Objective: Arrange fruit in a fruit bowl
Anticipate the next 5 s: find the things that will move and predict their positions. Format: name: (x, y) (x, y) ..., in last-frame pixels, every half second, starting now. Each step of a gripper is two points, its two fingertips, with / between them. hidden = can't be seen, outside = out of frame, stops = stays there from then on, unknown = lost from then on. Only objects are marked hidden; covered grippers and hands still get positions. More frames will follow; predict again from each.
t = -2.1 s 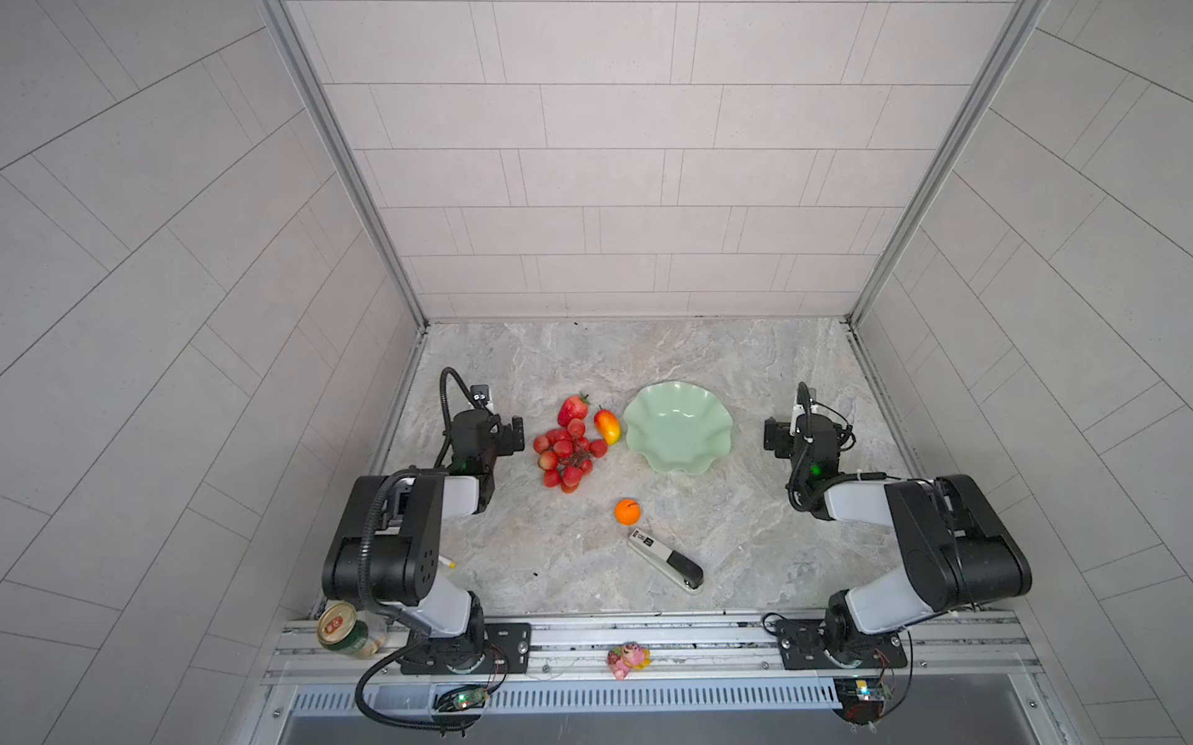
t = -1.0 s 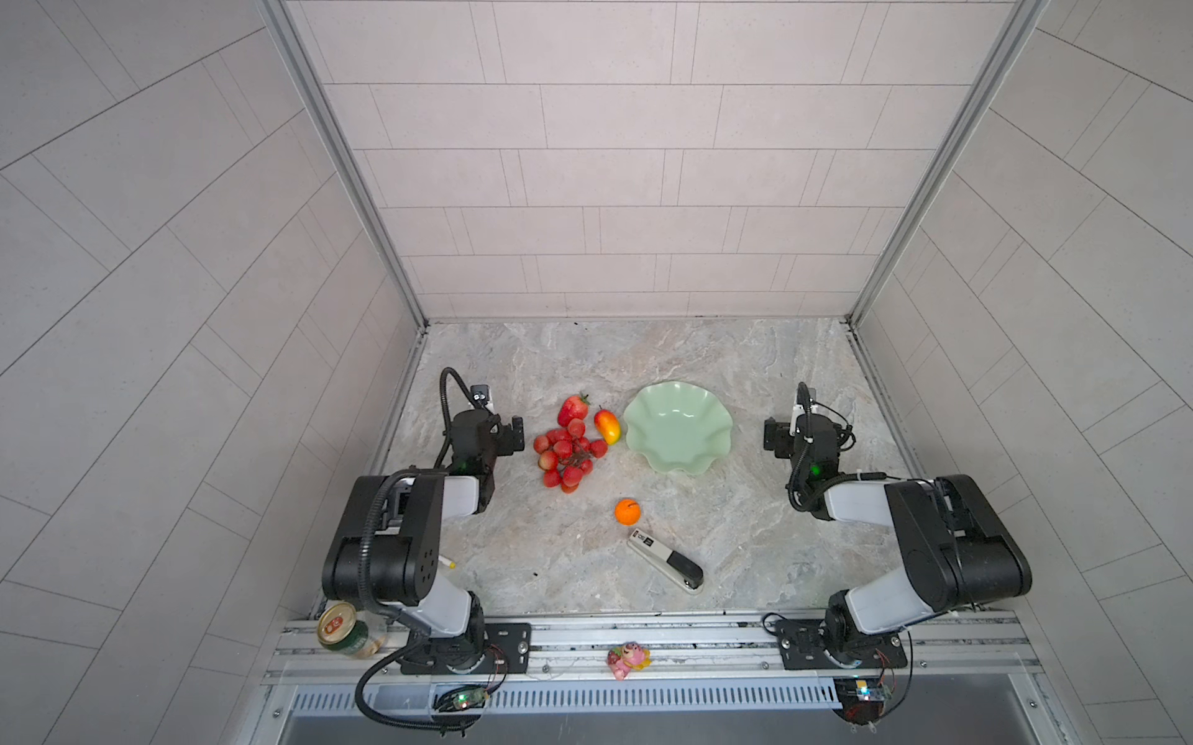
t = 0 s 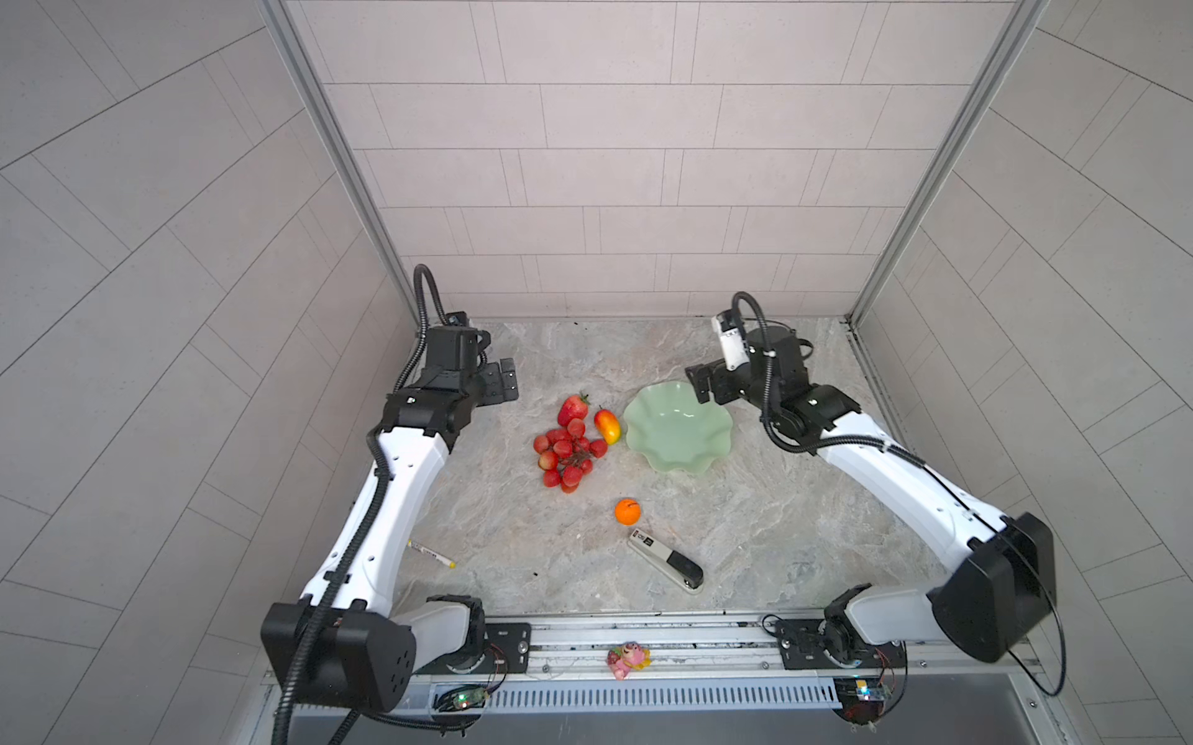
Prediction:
bunch of red lychees: (569, 454) (569, 454) (569, 454) (569, 454) (568, 454) (567, 454) (581, 445) (650, 373) (685, 424) (671, 421) (669, 423)
left gripper: (511, 365)/(515, 395) (507, 395)/(507, 427) (511, 397)/(511, 429) (513, 399)/(513, 430) stops
right gripper: (703, 400)/(690, 372) (610, 456)/(589, 432) (594, 465)/(578, 442) (591, 470)/(575, 449) (594, 473)/(578, 453) (591, 469)/(581, 454) (600, 458)/(590, 445) (678, 404)/(669, 388) (712, 438)/(703, 423) (699, 430)/(689, 417) (697, 429)/(683, 411)

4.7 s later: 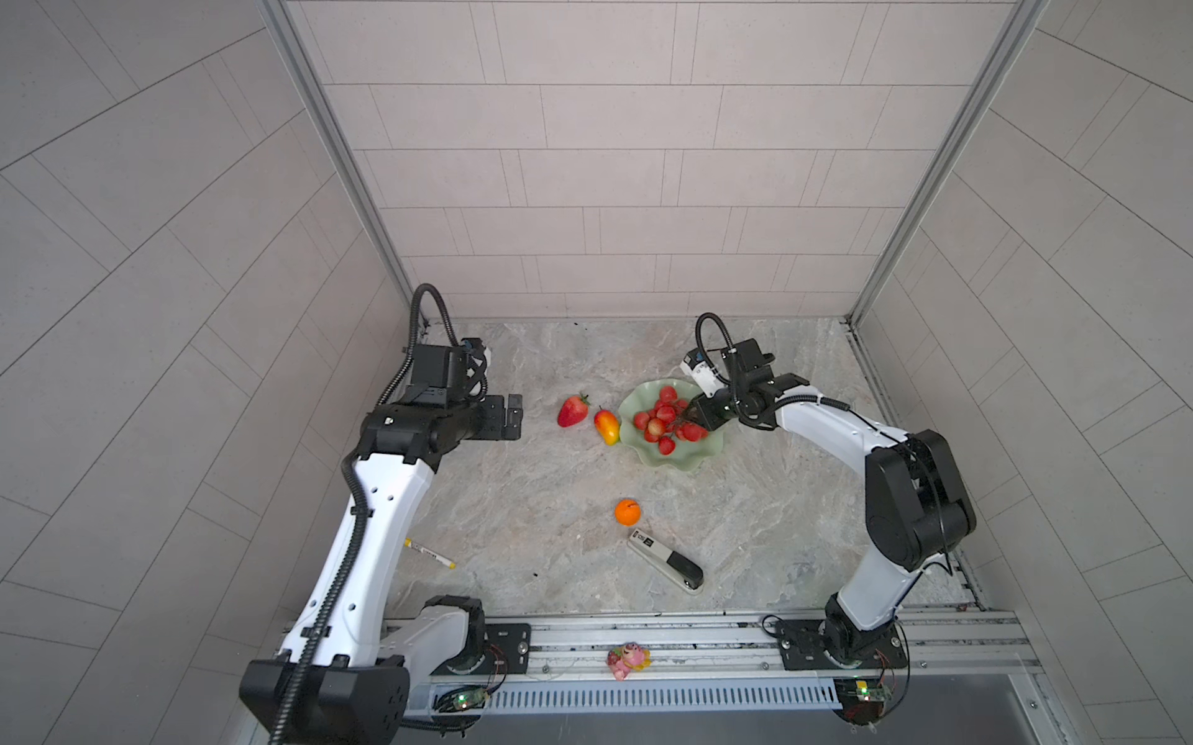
large red strawberry: (572, 410) (572, 410) (572, 410) (572, 410) (572, 410) hidden hidden (614, 399) (692, 401) (714, 412) (712, 417)
right gripper: (697, 428)/(686, 415) (697, 430)/(682, 408) (649, 424)/(631, 401) (578, 422)/(565, 397) (560, 426)/(549, 400) (561, 427)/(553, 405) (576, 419)/(569, 399) (606, 412)/(599, 391) (684, 413)/(678, 391) (708, 417)/(700, 393) (704, 419)/(695, 393)

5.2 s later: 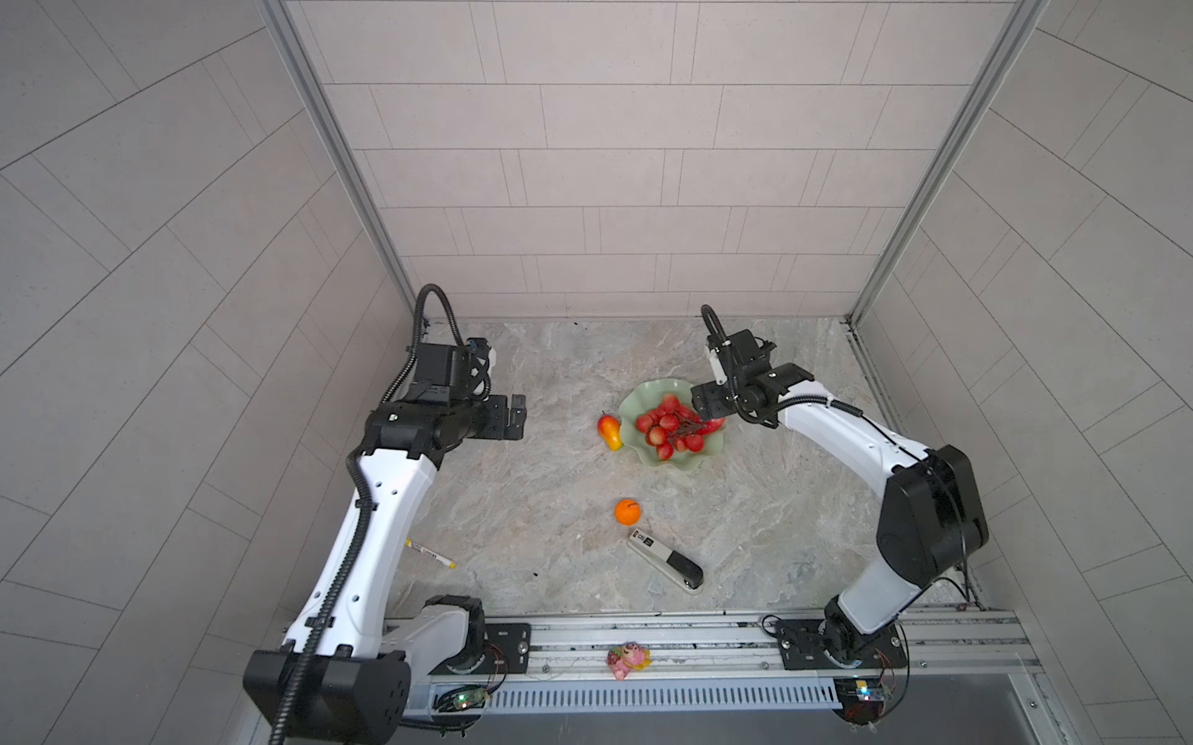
small orange: (628, 510) (628, 510) hidden hidden hidden hidden hidden hidden (680, 453) stops
right gripper: (703, 419)/(693, 391) (647, 471)/(624, 447) (631, 518)/(610, 492) (621, 532)/(601, 504) (624, 527)/(608, 505) (624, 527)/(610, 505) (664, 458)/(649, 436) (682, 466)/(667, 445) (659, 456)/(639, 429) (607, 451)/(586, 426) (580, 449)/(559, 428)

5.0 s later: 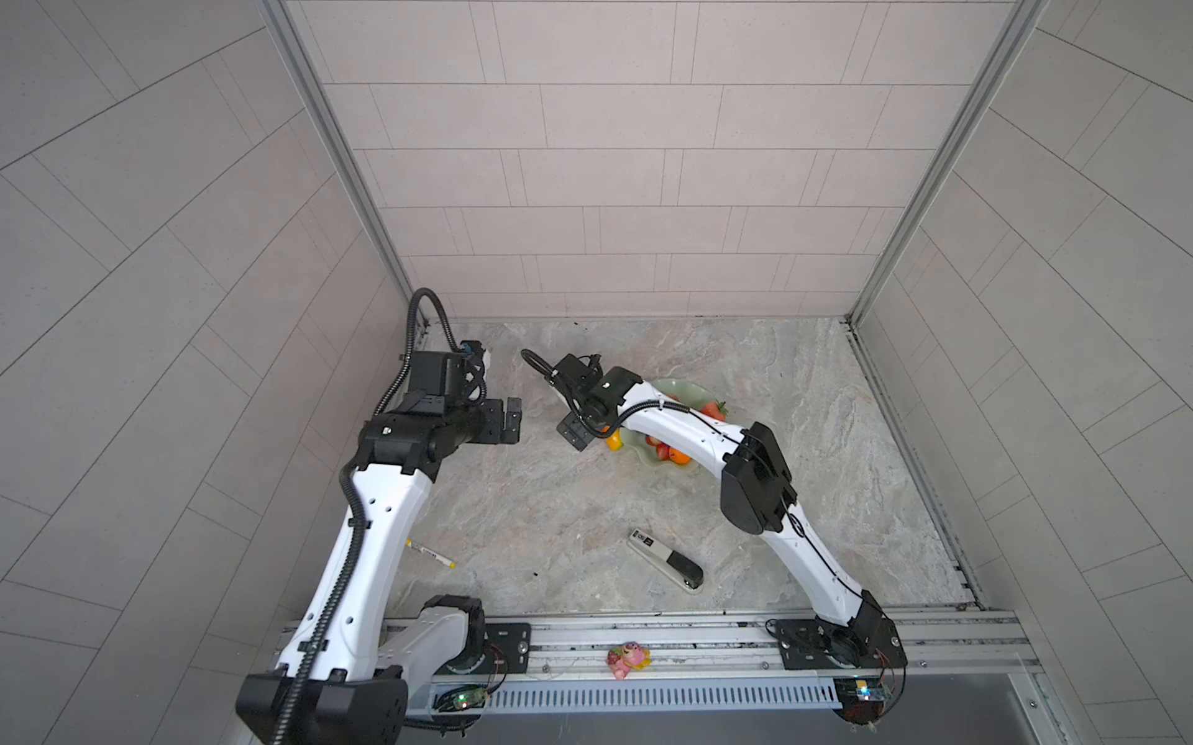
red-yellow mango: (610, 432) (610, 432) (610, 434) (608, 438) (638, 391) (652, 413) stops
right gripper: (580, 449)/(559, 428) (587, 454)/(567, 434) (595, 451)/(576, 432) (595, 447)/(578, 430) (632, 400)/(615, 376) (645, 421)/(628, 399) (643, 419)/(632, 397) (642, 416)/(631, 393) (636, 420)/(626, 393) (647, 421)/(636, 393) (721, 446)/(715, 419)

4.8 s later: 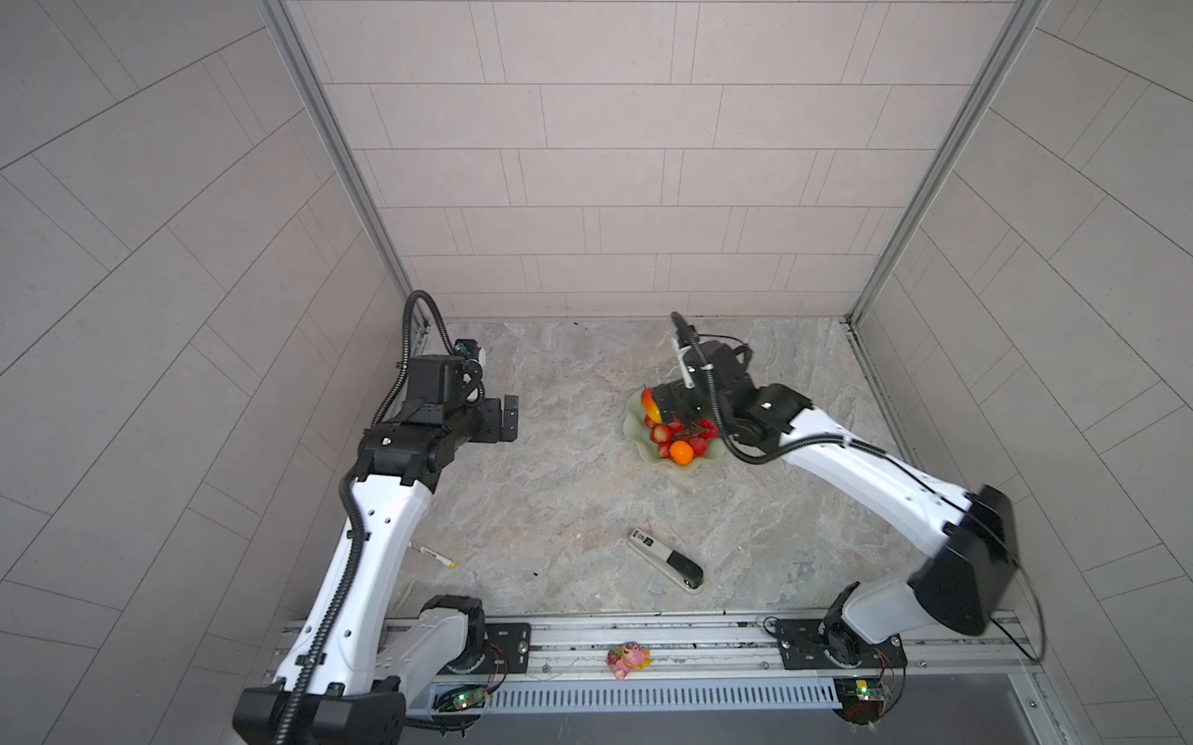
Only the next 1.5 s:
left gripper: (516, 402)/(515, 436) (492, 417)/(498, 445) (501, 427)/(507, 453) (511, 425)/(515, 450)
right gripper: (667, 421)/(654, 393) (803, 484)/(807, 458) (775, 447)/(779, 423) (771, 446)/(774, 423)

